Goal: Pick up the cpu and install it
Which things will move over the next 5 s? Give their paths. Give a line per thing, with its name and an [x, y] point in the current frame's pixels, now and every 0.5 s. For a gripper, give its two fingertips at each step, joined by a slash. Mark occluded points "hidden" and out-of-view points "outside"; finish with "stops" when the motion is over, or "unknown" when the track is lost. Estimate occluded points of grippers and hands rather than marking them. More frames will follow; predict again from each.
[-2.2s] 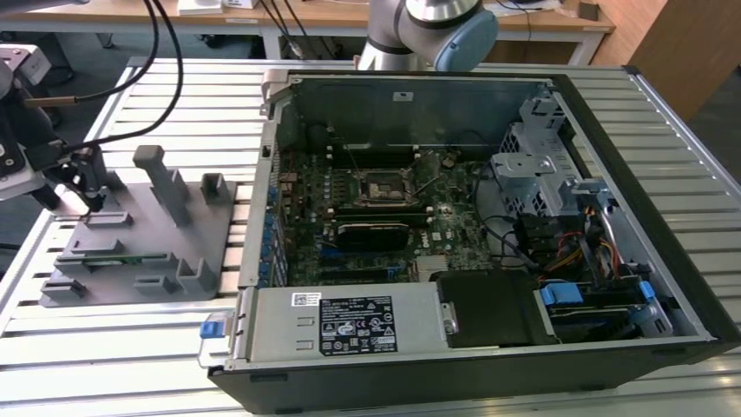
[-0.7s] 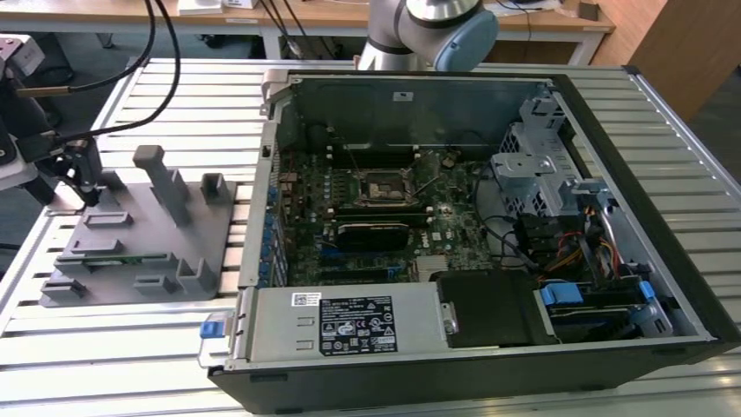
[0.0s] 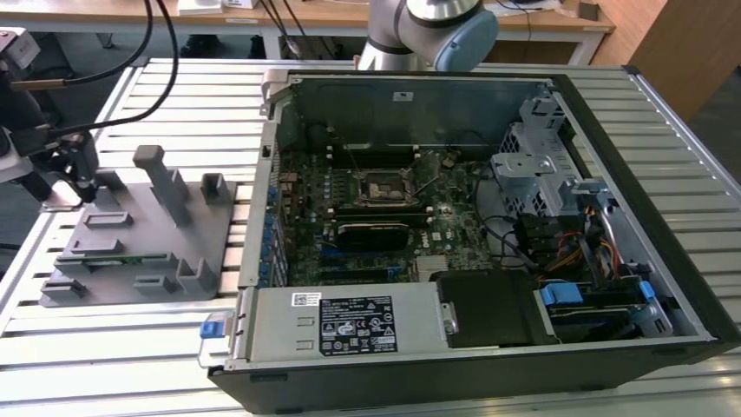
square silver CPU: [60, 196] [59, 194] [57, 191] [55, 189] [53, 187] [51, 185] [49, 183] [47, 180] [45, 178] [42, 175] [39, 173]
gripper: [97, 216]/[61, 217] [96, 214]/[59, 215] [94, 212]/[57, 213] [92, 210]/[55, 210] [90, 207]/[53, 208] [89, 205]/[51, 206] [87, 203]/[49, 204] [86, 202]/[48, 203] [84, 200]/[46, 201] stops

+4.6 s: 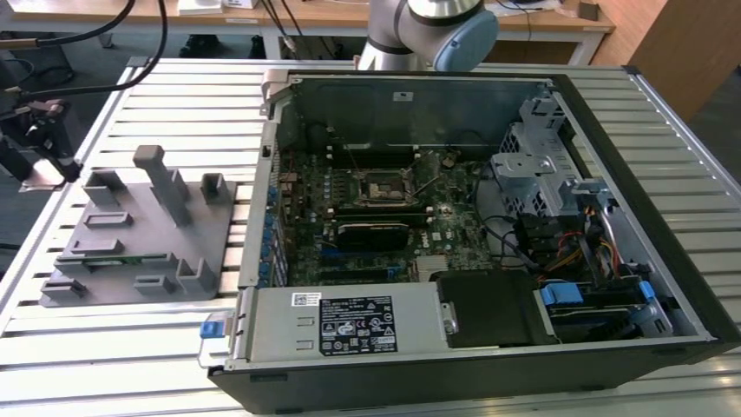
square silver CPU: [42, 175] [39, 172] [35, 168] [30, 162] [25, 156] [20, 151] [15, 145] [10, 138] [5, 131] [1, 124] [0, 118]
gripper: [83, 198]/[44, 199] [81, 196]/[42, 197] [78, 192]/[39, 193] [73, 186]/[33, 187] [68, 180]/[28, 181] [64, 175]/[23, 176] [60, 170]/[18, 171] [56, 165]/[13, 166] [52, 160]/[8, 160] [47, 154]/[3, 154] [42, 148]/outside

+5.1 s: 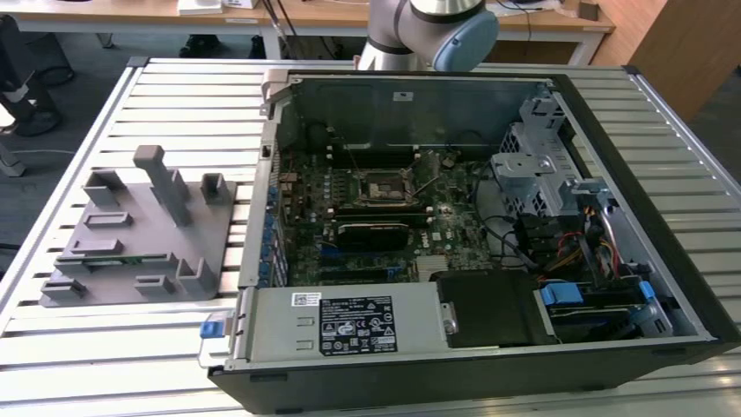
square silver CPU: [0, 117] [0, 112] [0, 108] [0, 106] [0, 105] [1, 103] [4, 102] [10, 102] [18, 103] [27, 103] [35, 103]
gripper: [41, 146]/outside [35, 140]/outside [31, 135]/outside [31, 134]/outside [34, 134]/outside [40, 134]/outside [48, 134]/[2, 135] [57, 134]/[11, 134] [65, 133]/[19, 134] [73, 133]/[28, 134] [81, 133]/[35, 134]

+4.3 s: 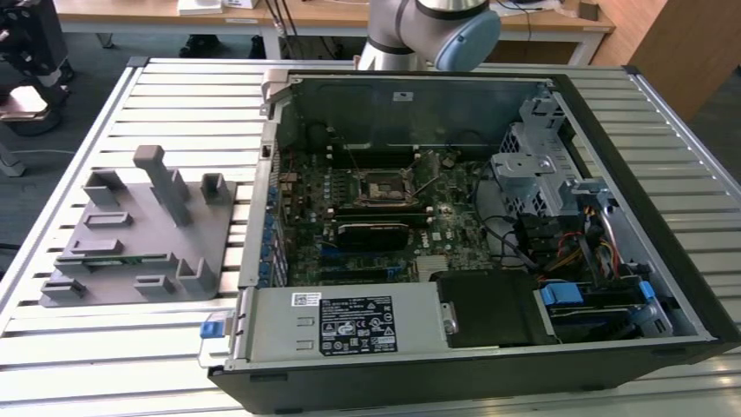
square silver CPU: [23, 103] [32, 103] [40, 103] [49, 103] [58, 103] [67, 103] [75, 103] [84, 103] [93, 103] [103, 103] [112, 103]
gripper: [70, 133]/[24, 134] [78, 133]/[32, 134] [86, 133]/[41, 133] [95, 132]/[49, 133] [103, 132]/[58, 133] [111, 132]/[66, 133] [119, 132]/[74, 132] [127, 131]/[82, 132] [135, 131]/[90, 132] [143, 131]/[99, 132] [151, 131]/[107, 131]

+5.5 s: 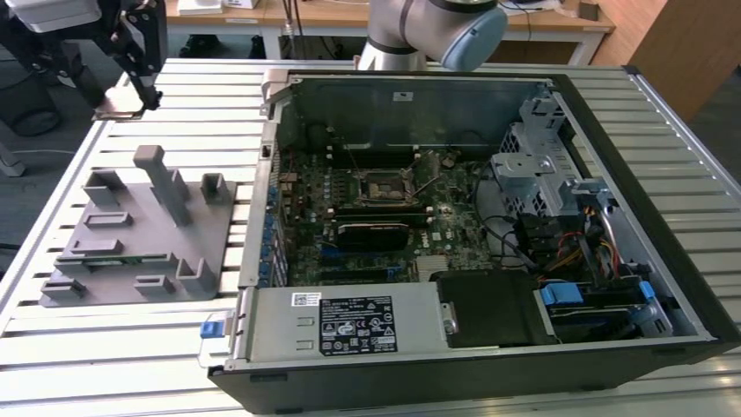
square silver CPU: [120, 103] [128, 103] [137, 103] [145, 103] [155, 103] [165, 103] [175, 103] [185, 103] [192, 103] [200, 103] [207, 103]
gripper: [159, 130]/[115, 131] [167, 130]/[123, 131] [174, 130]/[130, 131] [182, 130]/[138, 130] [191, 129]/[147, 130] [201, 129]/[157, 130] [210, 129]/[166, 130] [217, 129]/[174, 129] [224, 129]/[181, 129] [232, 128]/[189, 129] [239, 128]/[197, 129]

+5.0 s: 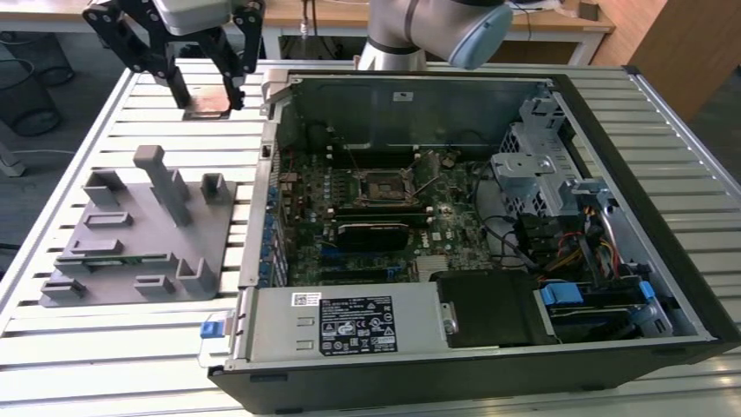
square silver CPU: [207, 103] [215, 103] [227, 103] [243, 103] [259, 102] [276, 102] [292, 101] [308, 99] [324, 96] [340, 94] [353, 93]
gripper: [239, 128]/[197, 129] [247, 128]/[204, 129] [255, 128]/[212, 128] [265, 128]/[222, 128] [274, 127]/[232, 128] [297, 127]/[255, 128] [318, 125]/[277, 126] [331, 121]/[291, 122] [344, 117]/[305, 118] [361, 116]/[322, 116] [372, 113]/[334, 113]

